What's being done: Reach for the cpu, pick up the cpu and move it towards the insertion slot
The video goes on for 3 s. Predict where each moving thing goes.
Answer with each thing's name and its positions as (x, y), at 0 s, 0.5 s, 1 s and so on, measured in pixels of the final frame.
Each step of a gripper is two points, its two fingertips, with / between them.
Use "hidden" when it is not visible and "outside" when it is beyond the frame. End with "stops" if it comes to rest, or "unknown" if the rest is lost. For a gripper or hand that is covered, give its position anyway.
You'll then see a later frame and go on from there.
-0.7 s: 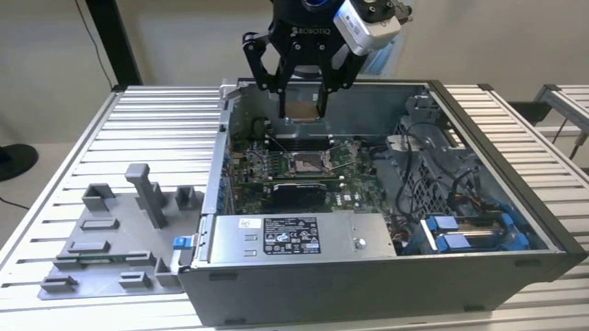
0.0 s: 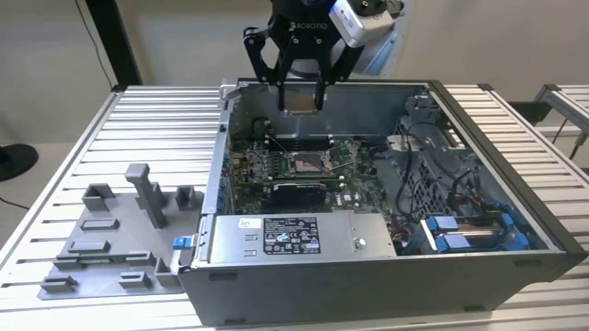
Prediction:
square CPU chip: (300, 104) (298, 98) (297, 91) (296, 85) (294, 78) (292, 72) (292, 68)
black robot gripper: (282, 110)/(319, 109) (280, 103)/(317, 103) (279, 97)/(315, 96) (279, 90)/(313, 89) (278, 84)/(311, 83) (277, 77)/(309, 76) (276, 73)/(307, 72)

